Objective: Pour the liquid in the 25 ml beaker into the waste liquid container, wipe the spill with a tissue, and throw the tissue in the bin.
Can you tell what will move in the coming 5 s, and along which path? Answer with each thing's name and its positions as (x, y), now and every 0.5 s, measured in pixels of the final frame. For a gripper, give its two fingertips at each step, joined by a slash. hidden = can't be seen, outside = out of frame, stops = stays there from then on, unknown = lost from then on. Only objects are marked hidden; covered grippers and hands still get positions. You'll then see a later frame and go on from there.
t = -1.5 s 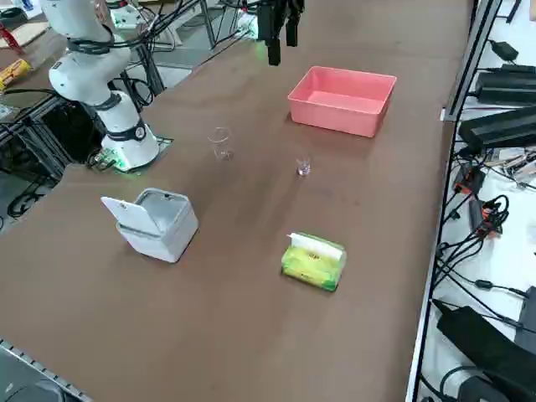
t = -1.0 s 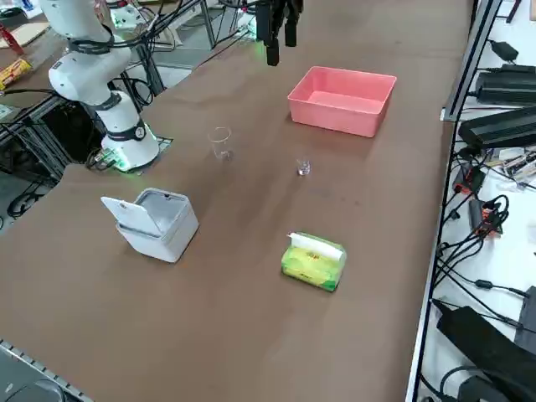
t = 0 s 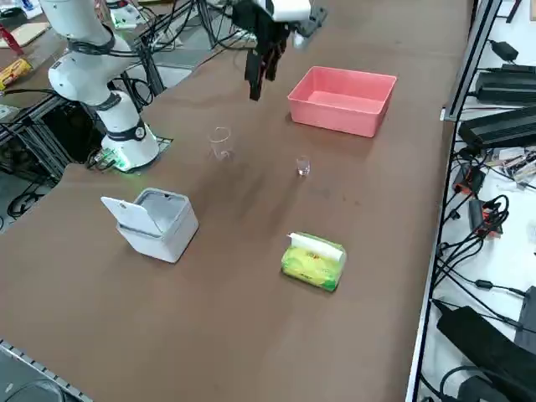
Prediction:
gripper: (254, 97)/(270, 78) (262, 129)/(268, 106) (270, 148)/(259, 124) (277, 150)/(253, 130) (283, 159)/(255, 143) (290, 165)/(261, 155) (292, 166)/(263, 160) (295, 172)/(267, 166) (299, 177)/(272, 171) (304, 176)/(277, 172) (307, 177)/(280, 173)

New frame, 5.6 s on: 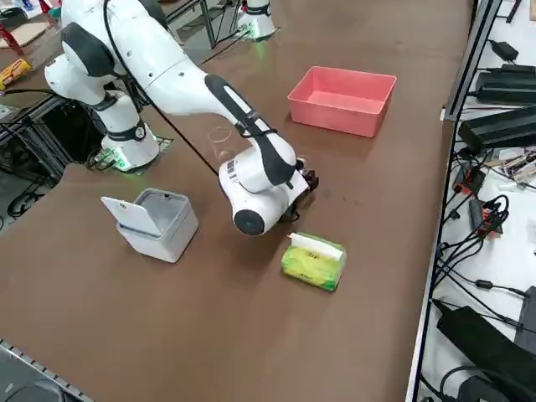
gripper: (312, 173)/(286, 170) (314, 171)/(287, 168) (315, 170)/(289, 166) (316, 168)/(290, 164) (318, 166)/(292, 162) (319, 165)/(295, 162) (317, 164)/(297, 161) (314, 163)/(301, 161) (315, 163)/(302, 161) (321, 164)/(308, 162) (329, 150)/(315, 149)

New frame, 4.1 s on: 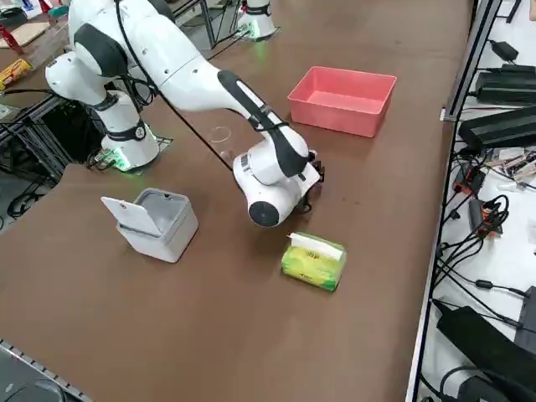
small glass beaker: hidden hidden hidden hidden hidden hidden hidden (343, 84) (338, 85) (330, 87) (324, 89)
gripper: (317, 163)/(304, 162) (322, 163)/(309, 161) (332, 144)/(317, 143) (338, 117)/(323, 116) (344, 94)/(329, 92) (351, 91)/(337, 88) (351, 88)/(338, 84) (352, 85)/(340, 80) (344, 92)/(333, 86) (332, 95)/(321, 88) (332, 93)/(321, 86)

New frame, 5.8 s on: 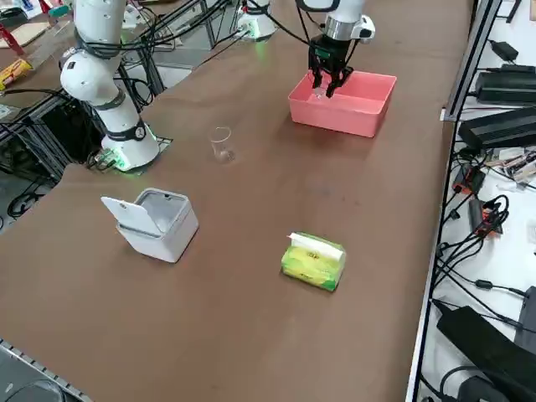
small glass beaker: (320, 90) (325, 87) (329, 84) (333, 81) (336, 78) (333, 77) (329, 76) (324, 76) (319, 76) stops
gripper: (328, 96)/(317, 89) (329, 95)/(318, 88) (336, 90)/(324, 84) (342, 84)/(330, 78) (344, 82)/(332, 77) (340, 83)/(328, 78) (336, 82)/(325, 77) (328, 84)/(317, 79) (326, 83)/(315, 79) stops

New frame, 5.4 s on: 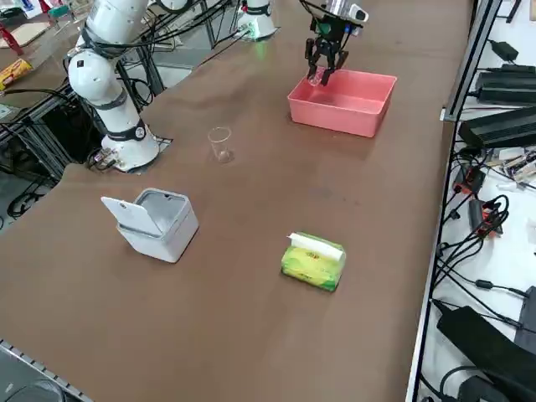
small glass beaker: (316, 77) (315, 78) (315, 76) (316, 70) (317, 64) (314, 66) (311, 67) hidden hidden hidden hidden
gripper: (322, 85)/(312, 80) (321, 85)/(310, 81) (320, 85)/(310, 81) (321, 85)/(310, 80) (323, 73)/(312, 66) (322, 61)/(310, 52) (318, 68)/(305, 60) (319, 88)/(304, 81) (314, 112)/(299, 108) (306, 140)/(291, 138) (298, 158)/(284, 157)

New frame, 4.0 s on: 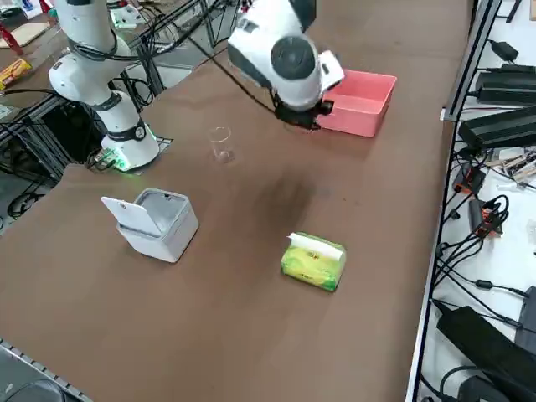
gripper: (314, 112)/(299, 108) (306, 140)/(291, 138) (298, 158)/(284, 157) (289, 171)/(276, 169) (287, 173)/(273, 172) (293, 174)/(267, 172) (294, 176)/(267, 174) (287, 185)/(259, 184) (273, 200)/(243, 194) (278, 213)/(254, 191) (275, 229)/(268, 196)

